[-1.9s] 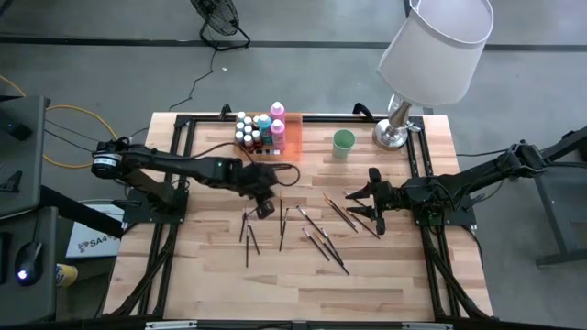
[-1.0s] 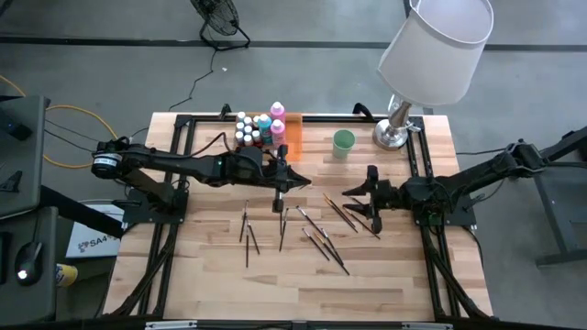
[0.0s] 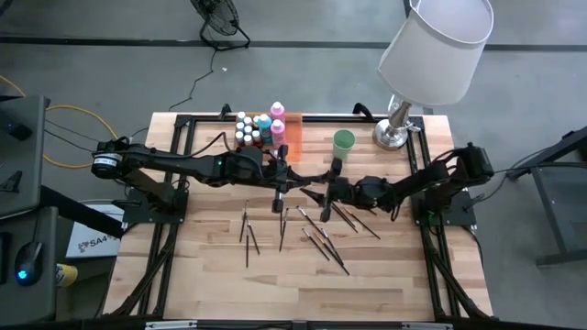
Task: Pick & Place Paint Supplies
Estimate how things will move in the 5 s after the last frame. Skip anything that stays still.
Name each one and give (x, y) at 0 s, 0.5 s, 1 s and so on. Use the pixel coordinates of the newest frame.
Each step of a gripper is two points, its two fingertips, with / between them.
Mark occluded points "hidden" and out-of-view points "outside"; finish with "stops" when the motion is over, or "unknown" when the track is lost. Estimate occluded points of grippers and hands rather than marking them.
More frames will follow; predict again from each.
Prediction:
short dark paintbrush: (305, 185) (305, 185) (307, 182) (326, 155) (345, 138) (346, 139) (345, 143) stops
robot's left gripper: (310, 183)/(310, 183) (310, 183)/(310, 183) (309, 181)/(309, 185) (288, 159)/(290, 177) (281, 164)/(282, 180) (276, 163)/(278, 179) (270, 163)/(273, 179) (267, 164)/(270, 179) (244, 172)/(252, 183) (245, 189)/(254, 195) (239, 195)/(249, 200)
robot's right gripper: (300, 188)/(302, 179) (302, 186)/(302, 183) (302, 182)/(303, 182) (330, 142)/(330, 142) (343, 121)/(343, 121) (341, 124)/(346, 122) (339, 125)/(351, 118) (342, 162)/(348, 150) (347, 180)/(348, 165) stops

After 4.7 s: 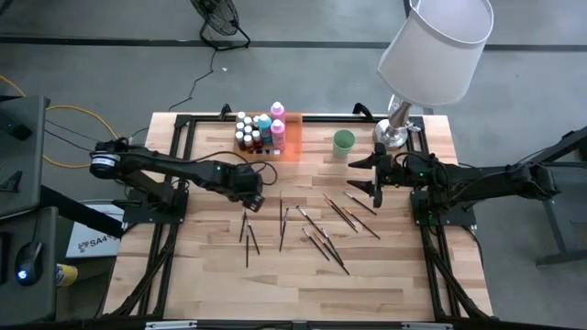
thin black paintbrush: (243, 222) (243, 222) (243, 222) (243, 222) (242, 222) (241, 223) (254, 214) (286, 195) (300, 187) (307, 183) (308, 182)
thin black paintbrush: (253, 237) (253, 237) (253, 237) (253, 237) (253, 237) (253, 237) (256, 237) (263, 240) (269, 242) stops
robot's left gripper: (242, 192)/(252, 198) (242, 195)/(252, 201) (243, 196)/(253, 201) (242, 199)/(252, 204) (245, 202)/(248, 203) (248, 204)/(248, 204) (266, 199)/(266, 199) (297, 186)/(297, 186) (307, 180)/(307, 180) (311, 179)/(311, 179) (311, 178)/(311, 178)
robot's right gripper: (347, 180)/(348, 166) (347, 181)/(348, 166) (347, 180)/(348, 166) (347, 180)/(348, 166) (347, 180)/(348, 166) (347, 180)/(348, 166) (347, 180)/(348, 166) (347, 180)/(348, 166) (345, 180)/(346, 167) (322, 185)/(324, 171) (304, 190)/(305, 175)

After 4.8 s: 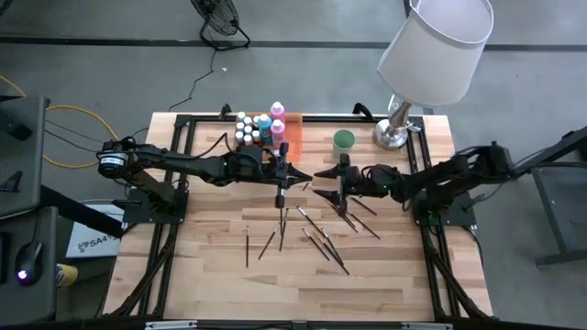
thin black paintbrush: (308, 182) (308, 183) (307, 184) (307, 184) (307, 184) (313, 177) (332, 156) (349, 135) (347, 136) (344, 137) (342, 137)
robot's left gripper: (312, 178)/(312, 178) (311, 179)/(311, 179) (311, 179)/(311, 179) (311, 179)/(311, 179) (310, 178)/(310, 178) (309, 171)/(309, 179) (282, 156)/(284, 170) (266, 158)/(269, 171) (264, 162)/(266, 175) stops
robot's right gripper: (313, 190)/(314, 175) (300, 187)/(302, 176) (301, 181)/(301, 180) (302, 181)/(302, 180) (302, 179)/(302, 179) (306, 173)/(307, 173) (331, 145)/(332, 144) (349, 121)/(350, 120) (344, 123)/(345, 123) (340, 127)/(346, 125) (338, 133)/(350, 126)

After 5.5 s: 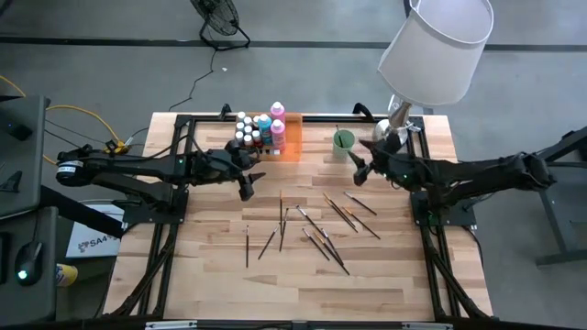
robot's left gripper: (261, 160)/(265, 172) (259, 162)/(263, 173) (254, 169)/(260, 178) (248, 186)/(255, 191) (240, 215)/(249, 219) (239, 223)/(250, 226) (242, 223)/(253, 225) (244, 225)/(251, 226) (244, 228)/(249, 229) stops
robot's right gripper: (348, 152)/(358, 142) (347, 188)/(350, 174) (352, 188)/(354, 174) stops

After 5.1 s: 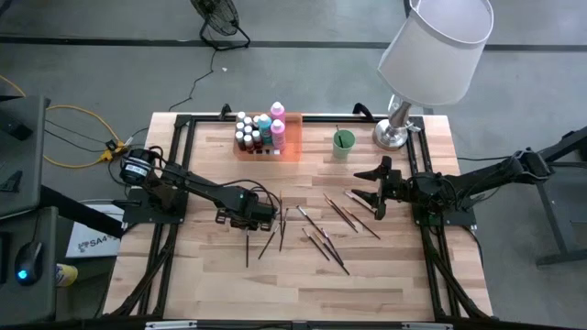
thin black paintbrush: (247, 247) (246, 245) (245, 244) (244, 243) (268, 218) (292, 193) (311, 174) (321, 164) (325, 161) (324, 162) (322, 166)
robot's left gripper: (244, 230)/(248, 231) (246, 233)/(247, 233) (251, 230)/(251, 230) (257, 226)/(257, 226) (281, 203)/(281, 203) (302, 179)/(302, 179) (322, 163)/(322, 163) (328, 155)/(328, 155) stops
robot's right gripper: (351, 189)/(353, 175) (351, 189)/(353, 175) (351, 189)/(353, 175) (351, 189)/(353, 175) (351, 190)/(353, 176) (351, 190)/(353, 176) (351, 190)/(353, 176) (351, 185)/(354, 172) (335, 169)/(340, 156) (319, 168)/(322, 157) (320, 163)/(321, 163)

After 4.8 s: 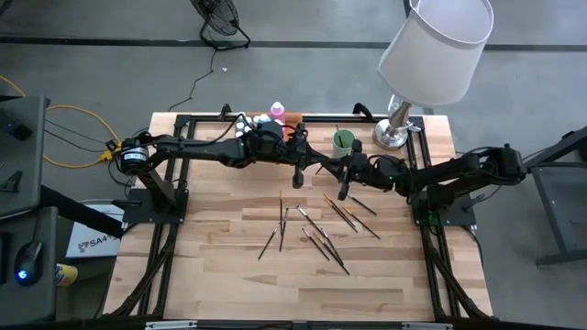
thin black paintbrush: (322, 166) (323, 167) (348, 146) (347, 141) (345, 138) (344, 138) stops
robot's left gripper: (327, 157)/(327, 157) (327, 155)/(327, 159) (307, 138)/(309, 151) (294, 145)/(296, 157) (282, 150)/(284, 162) (281, 151)/(283, 163) (281, 152)/(283, 163) (281, 152)/(283, 163) (277, 160)/(280, 168) (270, 173)/(277, 179) (267, 205)/(276, 210)
robot's right gripper: (320, 163)/(321, 161) (321, 163)/(321, 162) (346, 136)/(347, 136) (354, 123)/(354, 122) (347, 124)/(348, 124) (344, 127)/(350, 123) (341, 130)/(351, 123) (345, 156)/(350, 146) (362, 176)/(362, 164) (366, 175)/(367, 165) (366, 175)/(367, 165)

